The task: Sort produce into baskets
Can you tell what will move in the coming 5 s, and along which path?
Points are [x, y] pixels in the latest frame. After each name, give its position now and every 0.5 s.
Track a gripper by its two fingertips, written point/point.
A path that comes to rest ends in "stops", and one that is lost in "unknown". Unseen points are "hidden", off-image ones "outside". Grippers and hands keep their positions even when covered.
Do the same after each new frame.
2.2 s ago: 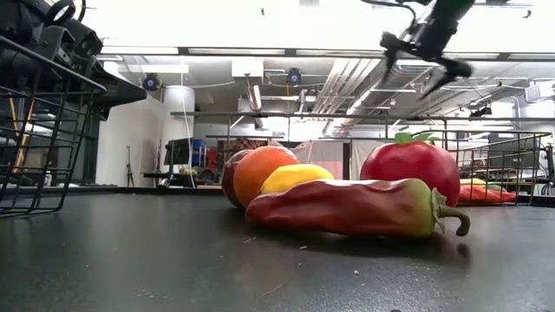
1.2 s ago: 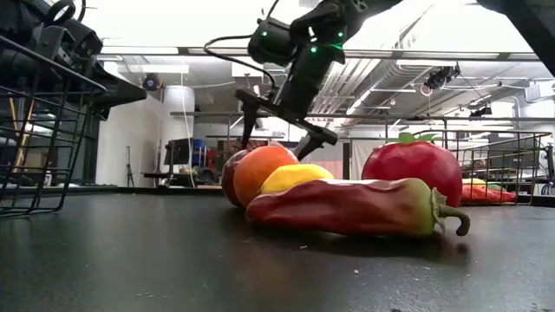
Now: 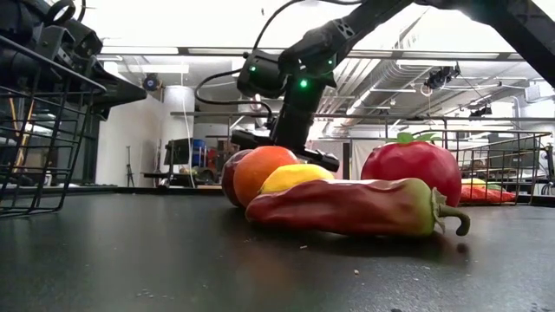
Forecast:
purple plum: hidden [265, 150] hidden hidden hidden [7, 171] [4, 171] stops
red tomato: [411, 179] [411, 179] [411, 179] [411, 179] [411, 179] [411, 179] [411, 179] [411, 179] [411, 179] [411, 179] [442, 180]
right gripper: [247, 185]/[288, 193] [245, 146]/[283, 153] [124, 65]/[152, 68] [24, 1]/[47, 0] [15, 8]/[42, 0] [5, 15]/[37, 0] [109, 13]/[136, 0] [231, 26]/[245, 0] [299, 63]/[307, 35] [331, 109]/[338, 88] [339, 185]/[338, 160]

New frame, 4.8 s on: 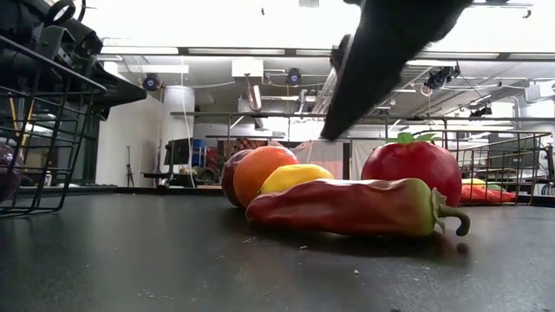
red chili pepper: [351, 208] [334, 210] [345, 101] [448, 121] hidden hidden hidden hidden hidden hidden hidden
red tomato: [411, 179] [489, 182] [500, 182] [424, 183] [473, 182] [442, 183] [439, 182] [463, 184] [429, 183] stops
right gripper: [326, 140]/[334, 117] [357, 253]/[345, 224] [368, 99]/[358, 97] [458, 95]/[442, 95] [408, 97]/[427, 106] [305, 95]/[328, 118] [248, 124]/[278, 140] [237, 138]/[274, 147] [223, 131]/[258, 145] [222, 144]/[265, 158] [224, 180]/[277, 187]

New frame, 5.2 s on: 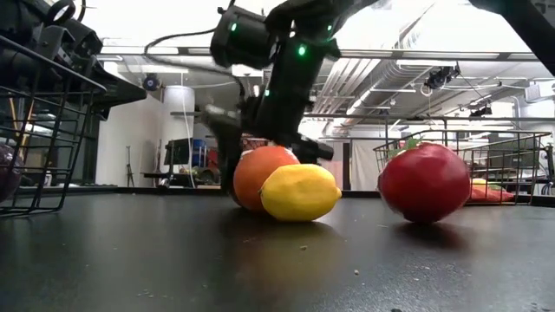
red tomato: [424, 182] [439, 182] [432, 182] [464, 183] [460, 182] [450, 183] [444, 184] [455, 185] [456, 184] [444, 184] [453, 185]
dark red apple: [254, 179] [245, 152] [218, 97] hidden hidden [23, 21] [33, 58] [25, 85] hidden hidden hidden
right gripper: [225, 194]/[282, 199] [211, 171]/[268, 177] [185, 107]/[238, 117] outside outside [3, 48]/[29, 5] [10, 64]/[37, 8] [20, 39]/[45, 0] [86, 14]/[104, 0] [207, 44]/[202, 0] [263, 50]/[257, 0]

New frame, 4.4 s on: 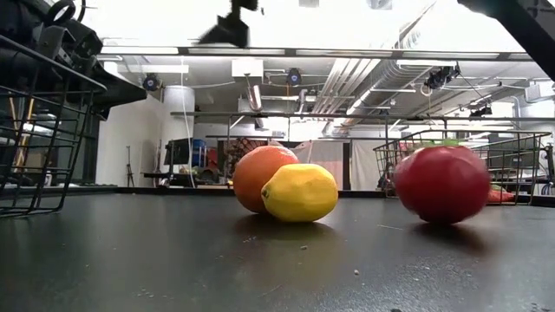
red tomato: [442, 184] [451, 185] [458, 186] stops
orange: [266, 179] [266, 179] [266, 179] [266, 179] [266, 179] [266, 179] [266, 179] [266, 179] [268, 179] [274, 159] [362, 102]
right gripper: [196, 43]/[191, 0] [252, 49]/[246, 0] [294, 54]/[290, 9] [280, 53]/[288, 52] [266, 52]/[286, 95] [250, 63]/[289, 109] [252, 81]/[306, 120] [238, 112]/[295, 139] [243, 178]/[297, 177] [249, 182]/[295, 172] [349, 125]/[371, 117]

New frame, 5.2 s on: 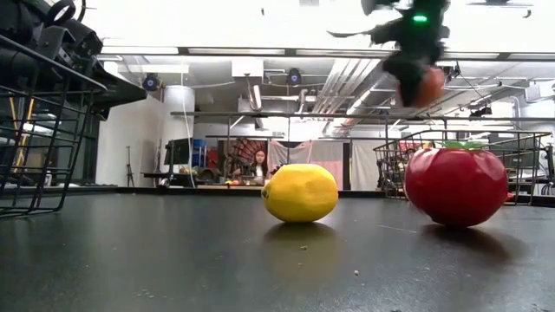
orange: [421, 87] [441, 95] [403, 90] [239, 46] hidden [36, 3] [9, 112] [2, 158] [2, 169] stops
right gripper: [407, 107]/[429, 101] [422, 110]/[454, 104] [380, 92]/[412, 104] [216, 40]/[240, 61] [63, 2]/[88, 0] [28, 22]/[47, 0] [25, 24]/[42, 0] [90, 14]/[113, 0] [245, 74]/[245, 64] [294, 54]/[305, 95] [297, 102]/[289, 125]

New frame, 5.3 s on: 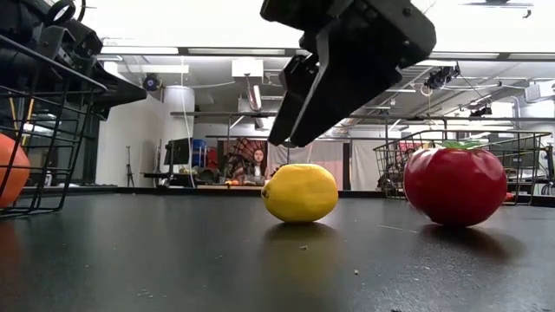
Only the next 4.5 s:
yellow lemon: [300, 193] [300, 193] [284, 166] [307, 105] [377, 98] [317, 77] [176, 37] hidden hidden hidden
right gripper: [297, 146]/[272, 145] [307, 204]/[282, 187] [289, 168]/[276, 163] [309, 103]/[302, 102] [373, 97]/[375, 94] [322, 81]/[319, 66] [198, 49]/[182, 15] [110, 25]/[113, 7] [22, 0]/[43, 0] [22, 0]/[43, 0]

